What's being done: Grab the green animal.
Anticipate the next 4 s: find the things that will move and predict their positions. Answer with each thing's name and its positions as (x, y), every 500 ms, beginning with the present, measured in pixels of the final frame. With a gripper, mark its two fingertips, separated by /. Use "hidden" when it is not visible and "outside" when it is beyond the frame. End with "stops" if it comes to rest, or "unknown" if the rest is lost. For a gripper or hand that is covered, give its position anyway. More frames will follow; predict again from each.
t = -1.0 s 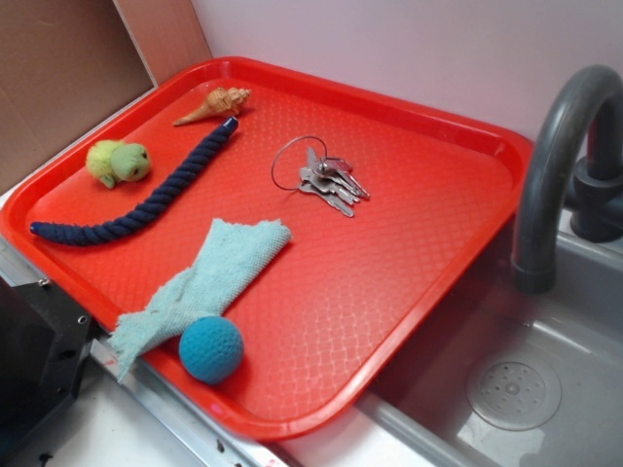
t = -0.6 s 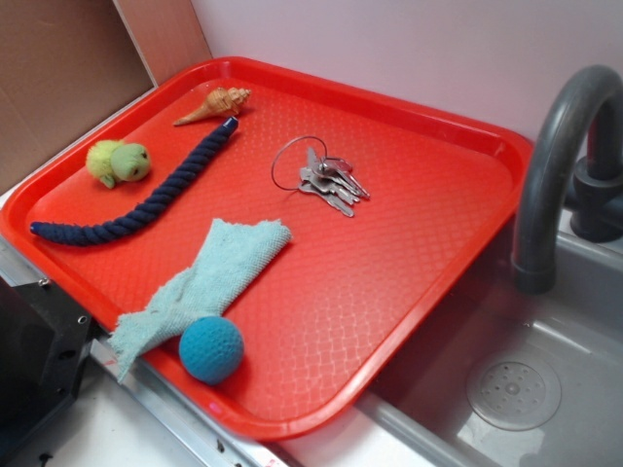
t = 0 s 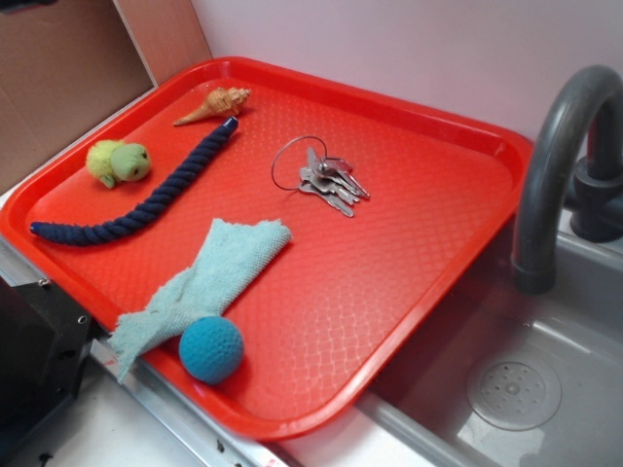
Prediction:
green plush turtle: (118, 162) (118, 162) (118, 162) (118, 162) (119, 163) (120, 163) (105, 128) (75, 40) (80, 0)
robot's right gripper: outside (19, 79)/(93, 42) (44, 140)/(93, 97) (60, 172)/(94, 128) (90, 192)/(129, 149) (111, 202)/(144, 168) (100, 168)/(135, 140) (59, 60)/(110, 38) outside

